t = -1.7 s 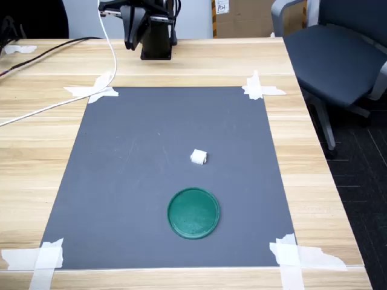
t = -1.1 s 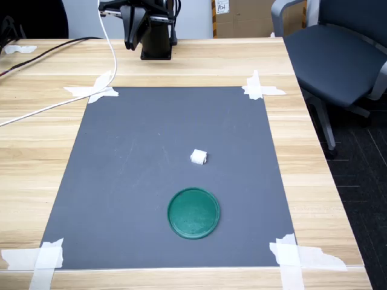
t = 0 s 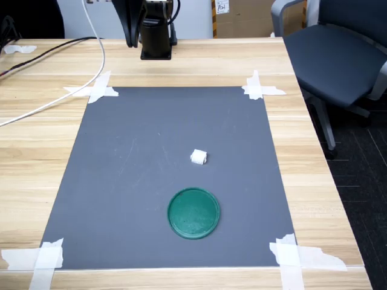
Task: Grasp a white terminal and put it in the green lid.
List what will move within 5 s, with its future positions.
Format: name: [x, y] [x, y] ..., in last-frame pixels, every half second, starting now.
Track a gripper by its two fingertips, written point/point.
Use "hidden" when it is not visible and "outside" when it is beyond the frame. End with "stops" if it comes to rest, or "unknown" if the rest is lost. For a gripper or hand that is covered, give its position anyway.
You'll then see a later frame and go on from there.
white terminal: [199, 157] [199, 157] [199, 157] [199, 157] [199, 157] [199, 157] [199, 157] [202, 157] [206, 158] [209, 159] [209, 159]
gripper: [134, 49]/[134, 49] [148, 68]/[148, 68] [175, 90]/[167, 94] [188, 109]/[161, 120] [189, 126]/[168, 142] [195, 134]/[176, 153] [199, 138]/[183, 157] [200, 144]/[187, 160] [197, 153]/[194, 156] [195, 149]/[195, 149] [195, 145]/[194, 146]

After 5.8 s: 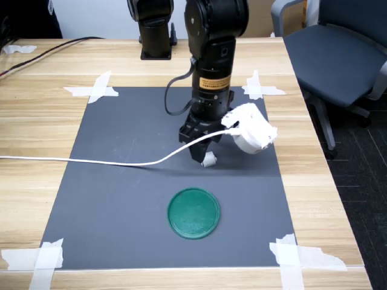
white terminal: [209, 159] [210, 158] [211, 157] [195, 149] [168, 140] [161, 146] [166, 160] [174, 191] [185, 200] [193, 204] [194, 205]
gripper: [216, 138]/[197, 160] [213, 145]/[194, 166] [214, 149]/[201, 162] [208, 139]/[195, 150] [170, 135]/[151, 143] [173, 138]/[153, 146] [176, 144]/[155, 153] [182, 185]/[162, 195] [195, 189]/[177, 202] [199, 188]/[173, 205] [162, 174]/[159, 175]

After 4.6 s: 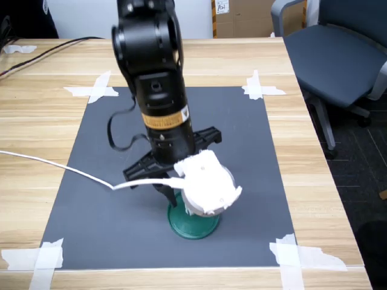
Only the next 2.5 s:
gripper: [199, 186]/[173, 201] [143, 164]/[142, 164] [86, 39]/[86, 39] outside [109, 29]/[109, 29] [112, 29]/[112, 29]

